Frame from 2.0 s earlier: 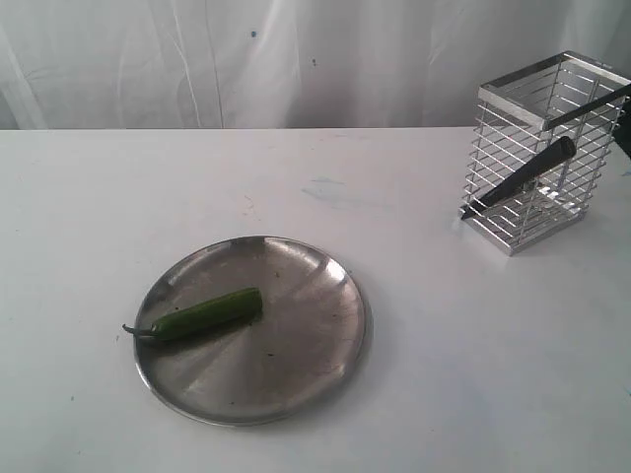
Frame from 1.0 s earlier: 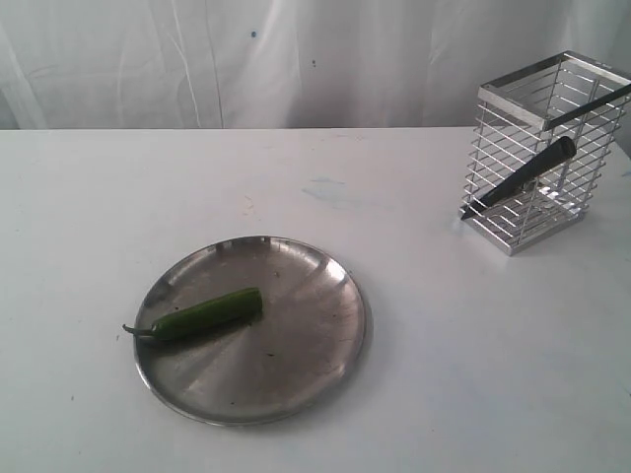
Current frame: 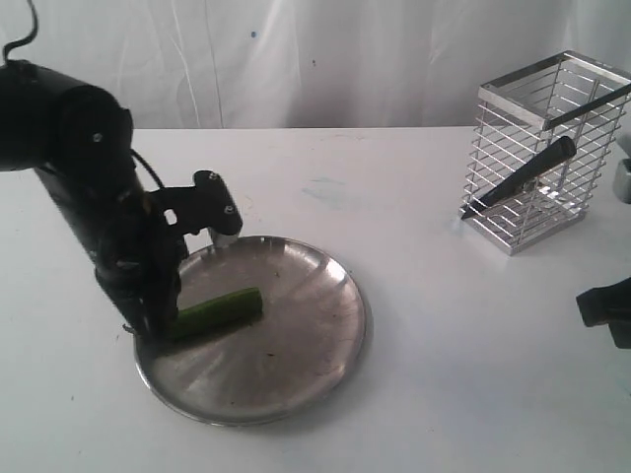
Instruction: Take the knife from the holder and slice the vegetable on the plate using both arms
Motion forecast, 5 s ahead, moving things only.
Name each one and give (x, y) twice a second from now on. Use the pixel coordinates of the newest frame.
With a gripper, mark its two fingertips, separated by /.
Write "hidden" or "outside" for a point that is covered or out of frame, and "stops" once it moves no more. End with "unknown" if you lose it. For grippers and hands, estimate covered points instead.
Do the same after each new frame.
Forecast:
black knife: (522, 177) (522, 177) (522, 177) (522, 177) (522, 177) (522, 177) (522, 177) (523, 177) (528, 175) (543, 134) (517, 137)
green cucumber: (204, 314) (204, 314) (204, 315) (225, 298) stops
wire knife holder: (543, 153) (543, 153) (543, 153) (543, 153) (543, 153) (543, 153) (543, 153) (545, 153) (552, 155) (556, 153) (558, 151)
robot's left gripper: (169, 308)/(171, 312) (199, 264)/(205, 324) (192, 292)/(194, 344) (219, 280)/(218, 309) (214, 269)/(215, 314) (184, 199)/(200, 223) (189, 267)/(192, 269) (195, 261)/(198, 264) (198, 258)/(200, 261) (200, 254)/(203, 256) (310, 273)/(313, 274)
robot's right gripper: (610, 344)/(610, 344) (591, 345)/(591, 345) (568, 352)/(568, 352) (567, 348)/(567, 348) (567, 347)/(567, 347) (557, 159)/(557, 159) (567, 124)/(595, 120) (517, 175)/(567, 163) (529, 170)/(547, 165) (568, 128)/(589, 123) (606, 18)/(629, 18)

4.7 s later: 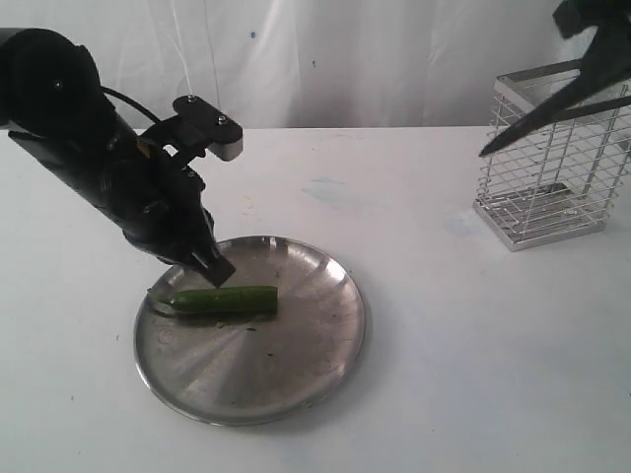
black knife: (552, 107) (494, 157) (436, 207) (405, 247) (381, 277) (358, 294) (340, 308) (335, 312) stops
robot's left gripper: (213, 255)/(216, 257) (333, 284)/(336, 285) (210, 145)/(213, 143) (211, 118)/(212, 116) stops
robot's right gripper: (580, 86)/(602, 83) (560, 77)/(583, 79) (459, 193)/(473, 204) (424, 286)/(436, 296) (392, 266)/(402, 277) (371, 294)/(380, 307) (377, 296)/(403, 324) (374, 272)/(405, 292) (392, 316)/(422, 325) (373, 329)/(399, 341) (361, 332)/(386, 345)

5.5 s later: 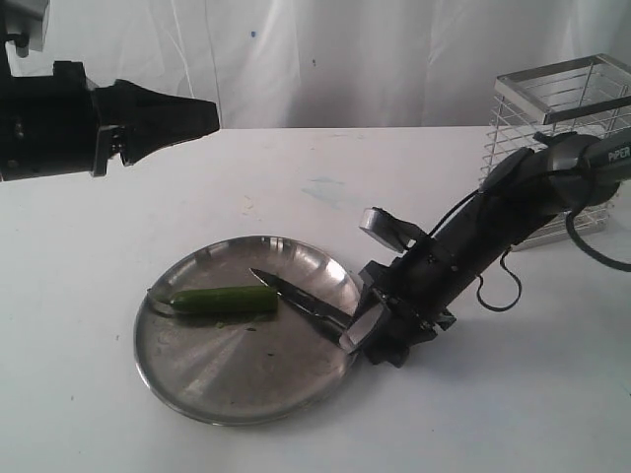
black knife: (328, 312) (332, 309) (411, 293) (490, 276) (524, 286) (486, 299) (433, 286) (321, 347) (300, 341) (289, 345) (288, 344)
robot's left gripper: (212, 118)/(213, 116) (212, 118)/(213, 116) (225, 135)/(227, 136) (286, 284)/(287, 288) (282, 273)/(284, 277) (273, 317)/(276, 342) (242, 225)/(252, 242) (197, 177)/(200, 178) (233, 202)/(235, 203) (266, 210)/(268, 211) (266, 228)/(267, 229)
robot's right gripper: (335, 353)/(358, 363) (345, 365)/(354, 368) (416, 328)/(429, 326) (517, 354)/(535, 347) (578, 413)/(595, 402) (503, 382)/(520, 376) (442, 361)/(457, 357) (322, 413)/(342, 410) (294, 405)/(313, 401) (284, 418)/(303, 415) (280, 415)/(299, 412)

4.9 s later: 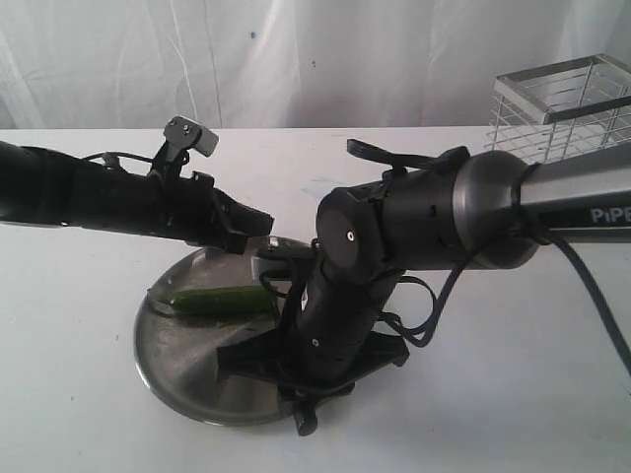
black knife: (288, 344) (288, 344) (283, 347) (279, 351) (280, 348) (285, 340) (286, 339) (295, 338) (307, 337) (314, 338) (307, 346)
green cucumber: (221, 301) (221, 301) (216, 305) (211, 310) (214, 308) (221, 304) (223, 301) (226, 305) (229, 310) (228, 313) (228, 316)
round steel plate: (249, 329) (249, 329) (245, 331) (240, 333) (237, 335) stops
robot's left gripper: (266, 223)/(268, 224) (266, 243)/(268, 243) (270, 257)/(272, 258) (253, 281)/(255, 281) (243, 281)/(246, 281) (245, 267)/(248, 267) (268, 262)/(270, 262) (262, 274)/(264, 274) (261, 282)/(264, 282) (265, 265)/(267, 265) (258, 242)/(260, 242)
robot's right gripper: (280, 416)/(299, 413) (279, 414)/(298, 412) (279, 414)/(298, 412) (284, 417)/(303, 413) (290, 420)/(309, 415) (297, 412)/(315, 407) (298, 409)/(315, 404) (300, 407)/(318, 402) (339, 401)/(357, 391) (349, 407)/(365, 398) (346, 403)/(362, 394)

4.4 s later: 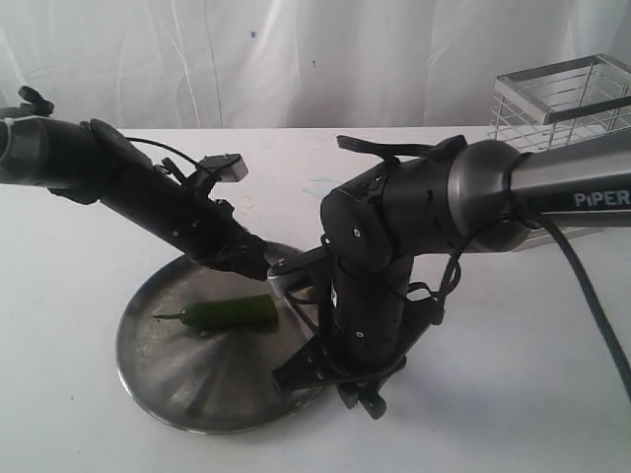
black knife: (315, 336) (309, 344) (302, 352) (274, 360) (269, 345) (274, 356) (269, 359) (264, 361) (262, 363) (284, 388) (285, 391)
green cucumber: (228, 312) (228, 316) (229, 319) (218, 323) (218, 323) (218, 323) (215, 324) (213, 325) (211, 326) (225, 351) (225, 355)
robot's left gripper: (264, 270)/(266, 270) (260, 260)/(262, 260) (244, 256)/(246, 257) (246, 241)/(249, 241) (249, 243)/(252, 244) (248, 240)/(251, 241) (252, 258)/(255, 259) (254, 261)/(256, 262) (256, 289)/(259, 289) (259, 288)/(261, 288) (259, 280)/(261, 280)
robot's right gripper: (348, 407)/(364, 398) (347, 406)/(363, 397) (310, 393)/(329, 387) (275, 428)/(295, 424) (265, 413)/(284, 410) (273, 422)/(292, 419) (258, 424)/(278, 421) (261, 433)/(281, 430) (261, 434)/(281, 430) (301, 468)/(320, 461) outside/(324, 467)

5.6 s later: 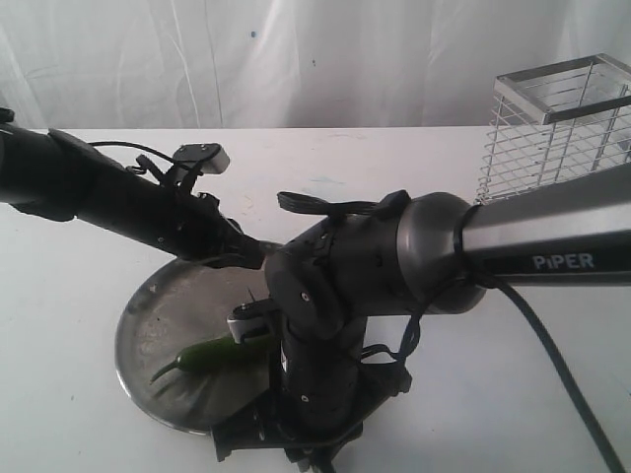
black knife: (284, 388) (284, 388) (284, 388) (284, 388) (290, 388) (306, 387) (321, 386) (316, 381) (315, 369) (317, 350) (317, 321)
green cucumber: (225, 353) (225, 353) (225, 353) (225, 354) (231, 358) (244, 367) (257, 375) (254, 375) (246, 360) (235, 336) (220, 328)
round steel plate: (232, 337) (232, 337) (232, 337) (232, 337) (234, 339) (238, 346) (243, 352) stops
robot's left gripper: (257, 256)/(259, 256) (254, 289)/(256, 289) (251, 288)/(253, 288) (272, 306)/(274, 306) (268, 320)/(271, 319) (274, 325)/(276, 325) (259, 285)/(261, 287) (253, 332)/(267, 366) (257, 350)/(270, 394) (249, 327)/(262, 355) (224, 307)/(238, 334)
robot's right gripper: (301, 469)/(320, 461) (301, 469)/(320, 461) (301, 469)/(320, 461) (301, 469)/(320, 461) (318, 471)/(336, 462) outside outside/(381, 464) (358, 471)/(376, 460) (351, 463)/(369, 451) (348, 440)/(365, 428) (347, 394)/(365, 384)

